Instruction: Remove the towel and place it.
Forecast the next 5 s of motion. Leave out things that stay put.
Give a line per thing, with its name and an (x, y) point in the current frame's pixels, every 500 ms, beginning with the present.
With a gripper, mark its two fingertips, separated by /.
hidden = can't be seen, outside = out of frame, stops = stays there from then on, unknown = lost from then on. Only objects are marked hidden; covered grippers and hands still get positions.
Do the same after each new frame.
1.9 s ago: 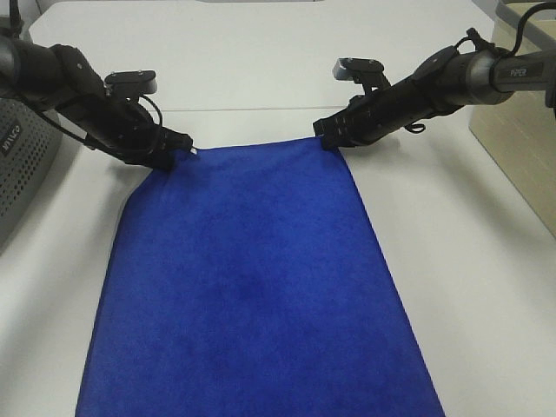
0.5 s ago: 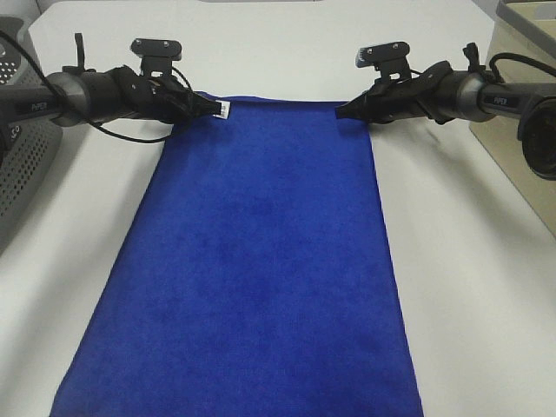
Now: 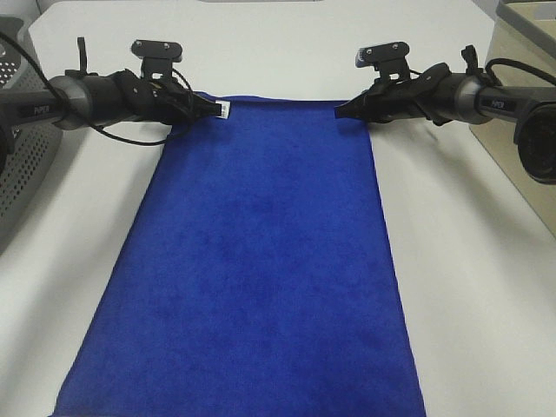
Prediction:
left gripper: (220, 107)/(216, 112) (218, 108)/(215, 114) (216, 105)/(212, 113) (213, 100)/(210, 112) (210, 96)/(207, 111) (206, 93)/(204, 110) (202, 94)/(199, 110) (198, 95)/(195, 110) stops
right gripper: (335, 110)/(338, 116) (337, 110)/(340, 116) (340, 108)/(346, 116) (343, 106)/(352, 117) (346, 106)/(357, 118) (345, 109)/(358, 121) (345, 109)/(359, 121) (346, 109)/(360, 121) (345, 102)/(359, 114) (311, 101)/(326, 112) (272, 117)/(292, 126)

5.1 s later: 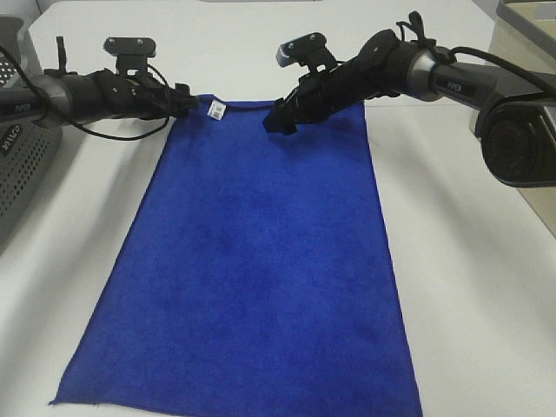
left gripper: (195, 96)/(193, 111) (191, 72)/(185, 89) (182, 48)/(173, 66) (153, 35)/(115, 41) (113, 33)/(55, 33) (83, 36)/(19, 38) outside outside outside outside outside
right gripper: (265, 125)/(286, 133) (264, 137)/(285, 143) (264, 142)/(285, 148) (311, 105)/(345, 102) (352, 95)/(395, 87) (383, 108)/(431, 99) (415, 107)/(471, 100) (481, 168)/(540, 158) outside outside outside

